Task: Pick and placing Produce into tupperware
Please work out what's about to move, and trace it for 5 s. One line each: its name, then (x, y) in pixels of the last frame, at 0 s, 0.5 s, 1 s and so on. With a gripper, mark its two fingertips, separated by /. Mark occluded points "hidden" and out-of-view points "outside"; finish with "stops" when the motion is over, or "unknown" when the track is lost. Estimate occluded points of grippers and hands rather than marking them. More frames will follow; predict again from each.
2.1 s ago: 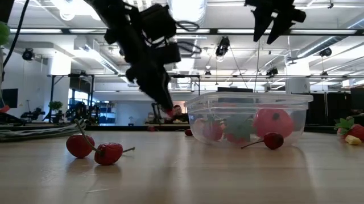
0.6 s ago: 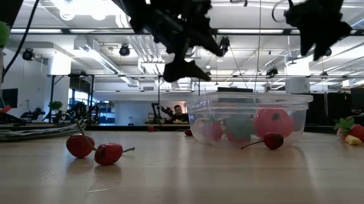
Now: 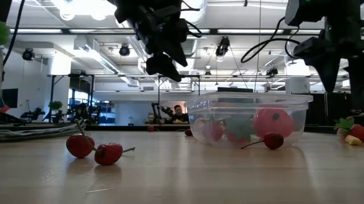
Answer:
small pinkish strawberry: (342, 133) (342, 133) (341, 133) (340, 133) (338, 133) (313, 120) (273, 99) (237, 115) (224, 132) stops
robot's left gripper: (180, 80)/(185, 67) (171, 72)/(174, 65) (170, 75)/(173, 68) (170, 75)/(173, 68) (170, 75)/(174, 68) (171, 74)/(175, 67) (171, 74)/(174, 67) (158, 78)/(161, 70) (158, 78)/(161, 70) (158, 78)/(160, 73) (145, 91)/(157, 86)
robot's right gripper: (330, 92)/(356, 95) (344, 119)/outside (339, 133)/(363, 129) (330, 138)/(351, 136) (329, 137)/(344, 136) (326, 132)/(336, 132) (271, 94)/(278, 97) (234, 93)/(244, 99) (289, 94)/(303, 92) (320, 89)/(340, 90) (312, 85)/(330, 87)

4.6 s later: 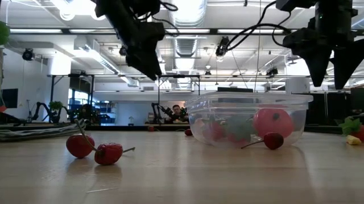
small red berry: (151, 129) (151, 129) (151, 129) (151, 129) (151, 129) (151, 129) (149, 129) (154, 123) hidden hidden (211, 102)
robot's left gripper: (155, 80)/(160, 76) (146, 95)/(159, 91) (148, 116)/(161, 112) (142, 123)/(156, 121) (142, 130)/(155, 128) (145, 129)/(154, 128) (144, 130)/(152, 129) (150, 129)/(154, 128) (178, 87)/(181, 85) (218, 61)/(220, 57) (215, 87)/(219, 83)
robot's right gripper: (317, 86)/(337, 88) (311, 85)/(328, 87) (310, 86)/(327, 87) (309, 86)/(325, 88) (310, 87)/(326, 88) (310, 87)/(326, 88) (310, 87)/(326, 88) (310, 87)/(326, 88) (303, 85)/(320, 86) (282, 51)/(296, 56) (283, 47)/(297, 54)

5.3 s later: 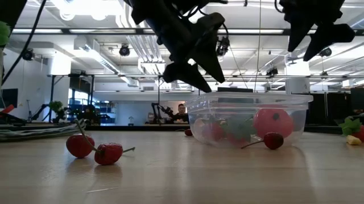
large leafy strawberry: (357, 131) (357, 131) (357, 131) (357, 131) (357, 131) (355, 131) (354, 125) (354, 120) (306, 87) (254, 103) (240, 127)
robot's left gripper: (210, 91)/(221, 83) (185, 91)/(196, 81) (177, 95)/(188, 88) (177, 96)/(187, 88) (176, 97)/(186, 89) (174, 99)/(184, 93) (168, 101)/(177, 95) (170, 101)/(179, 94) (159, 101)/(165, 96) (139, 91)/(146, 87) (169, 81)/(174, 76)
robot's right gripper: (290, 52)/(303, 61) (346, 83)/(358, 85) outside outside/(361, 124) outside/(353, 129) (355, 135)/(345, 130) (353, 139)/(347, 136) (362, 137)/(358, 135) (292, 79)/(296, 85) (246, 74)/(253, 79) (245, 25)/(258, 34)

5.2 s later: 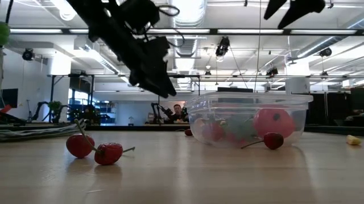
robot's left gripper: (168, 97)/(174, 95) (185, 112)/(192, 111) (187, 129)/(194, 131) (186, 134)/(190, 135) (186, 133)/(189, 135) (187, 133)/(189, 134) (183, 123)/(184, 123) (181, 79)/(181, 76) (211, 83)/(213, 74) (186, 83)/(191, 66) (127, 103)/(126, 91)
robot's right gripper: (265, 21)/(277, 29) (272, 15)/(284, 23) (271, 20)/(284, 26) (269, 24)/(282, 29) (266, 26)/(280, 31) (263, 28)/(277, 33) (259, 31)/(273, 38) (266, 33)/(278, 40) (286, 37)/(298, 43) (341, 42)/(350, 52) (333, 93)/outside

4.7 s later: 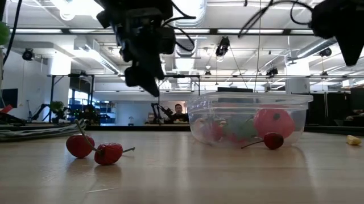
small yellow produce piece: (353, 140) (352, 140) (351, 139) (351, 139) (345, 129) (320, 92) hidden hidden hidden hidden hidden
robot's left gripper: (158, 95)/(162, 81) (120, 99)/(118, 86) (118, 84)/(115, 72) (123, 83)/(121, 74) (124, 83)/(122, 73) (124, 84)/(122, 74) (124, 85)/(122, 75) (134, 77)/(135, 64) (162, 93)/(172, 81) (190, 107)/(202, 100) (187, 114)/(202, 107)
robot's right gripper: (350, 65)/outside (339, 113)/outside (350, 139)/outside (350, 141)/outside (347, 136)/(355, 136) (299, 78)/(305, 79) (245, 64)/(252, 67) (233, 50)/(250, 59) (254, 37)/(275, 44) (277, 37)/(302, 40) (283, 28)/(304, 34)

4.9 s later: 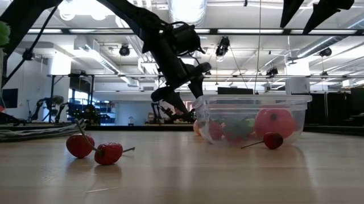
round orange fruit: (202, 127) (202, 127) (203, 127) (203, 127) (203, 127) (202, 127) (202, 123) (209, 105) (217, 88) (223, 77) (225, 94)
robot's left gripper: (188, 114)/(202, 107) (188, 116)/(204, 110) (194, 125)/(209, 119) (195, 127)/(211, 122) (197, 126)/(212, 121) (195, 131)/(210, 126) (193, 132)/(206, 129) (200, 124)/(211, 118) (220, 71)/(224, 56) (218, 87)/(228, 67) (212, 96)/(226, 66)
robot's right gripper: (282, 28)/(303, 34) (281, 32)/(303, 36) (281, 35)/(302, 38) (281, 35)/(302, 38) (281, 35)/(302, 38) (281, 35)/(302, 38) (281, 35)/(302, 37) (281, 35)/(302, 38) (285, 36)/(303, 39) (288, 37)/(304, 39) (288, 37)/(305, 40)

